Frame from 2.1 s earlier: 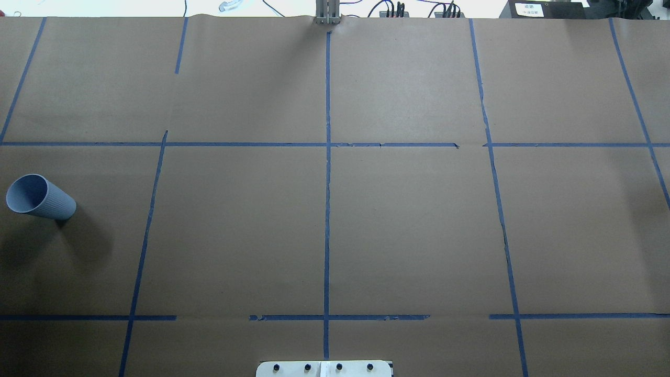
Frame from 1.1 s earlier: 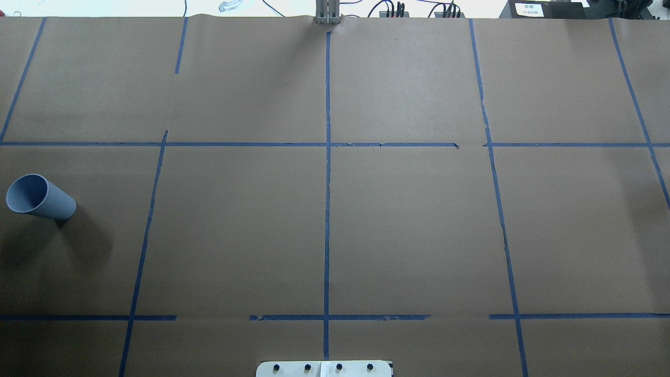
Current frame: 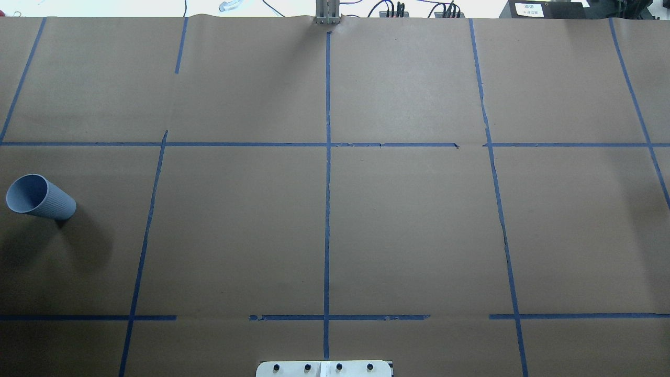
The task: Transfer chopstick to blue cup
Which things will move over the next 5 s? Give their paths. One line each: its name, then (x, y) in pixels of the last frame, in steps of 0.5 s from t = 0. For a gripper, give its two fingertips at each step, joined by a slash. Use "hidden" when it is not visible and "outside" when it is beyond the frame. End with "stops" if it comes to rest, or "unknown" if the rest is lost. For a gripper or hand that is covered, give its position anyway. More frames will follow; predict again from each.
blue cup: (41, 197) (41, 197) (41, 197) (41, 197) (41, 197) (41, 197) (41, 197) (42, 195) (46, 189) (114, 157) (239, 159)
robot's left gripper: outside outside outside outside outside/(22, 175) outside/(35, 192) outside/(32, 194) (12, 197)/(25, 196) (21, 190)/(22, 190) (67, 156)/(69, 155) (226, 162)/(228, 162)

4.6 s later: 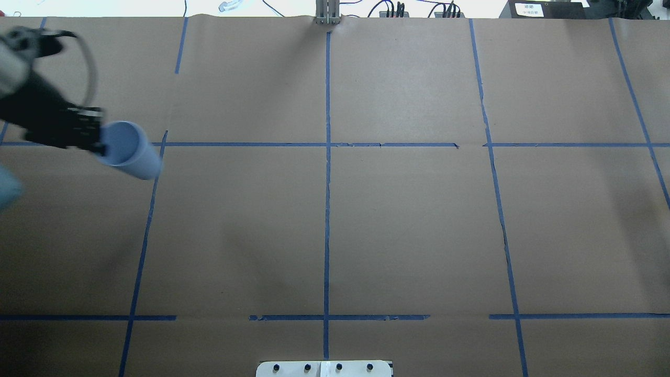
blue cup: (130, 150) (268, 161) (329, 168) (332, 183) (330, 189) stops
robot's left gripper: (98, 152)/(100, 152) (250, 165)/(252, 164) (308, 171)/(310, 171) (313, 186)/(314, 185) (313, 194)/(316, 194) (282, 190)/(319, 180) (245, 157)/(286, 145) (213, 142)/(255, 131) stops

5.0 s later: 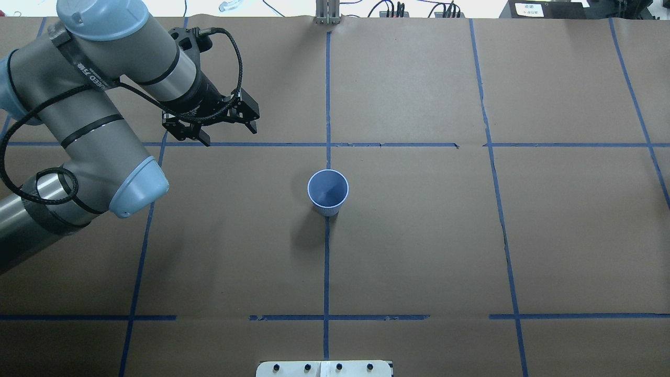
pink chopstick: hidden hidden hidden hidden hidden hidden hidden hidden (638, 84) (581, 99) (490, 124)
robot's left gripper: (211, 141)/(253, 130) (211, 142)/(253, 130) (211, 142)/(253, 130) (211, 142)/(254, 131) (212, 142)/(254, 131) (212, 142)/(254, 131) (212, 141)/(254, 130) (170, 113)/(214, 106) (82, 65)/(127, 70) outside/(41, 57) outside
robot's right gripper: outside outside outside outside outside outside outside outside outside (593, 51)/(598, 53) (505, 82)/(510, 84)

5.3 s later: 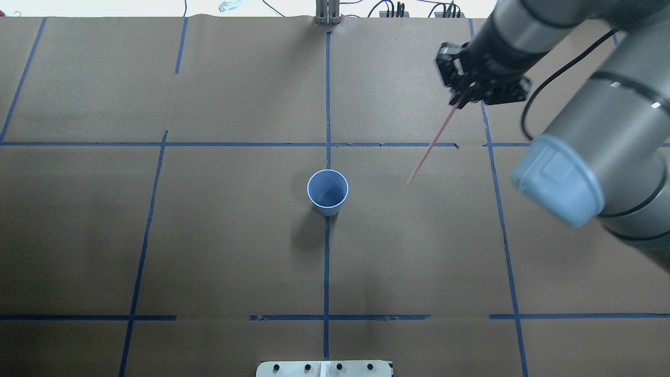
pink chopstick: (435, 139) (387, 154) (347, 151) (342, 159) (338, 166) stops
robot's right gripper: (453, 101)/(458, 103) (397, 121)/(402, 122) (353, 114)/(358, 115) (333, 126)/(337, 127) (335, 141)/(339, 142) (317, 140)/(350, 147) (366, 114)/(419, 123) (548, 82)/(605, 79) outside outside outside

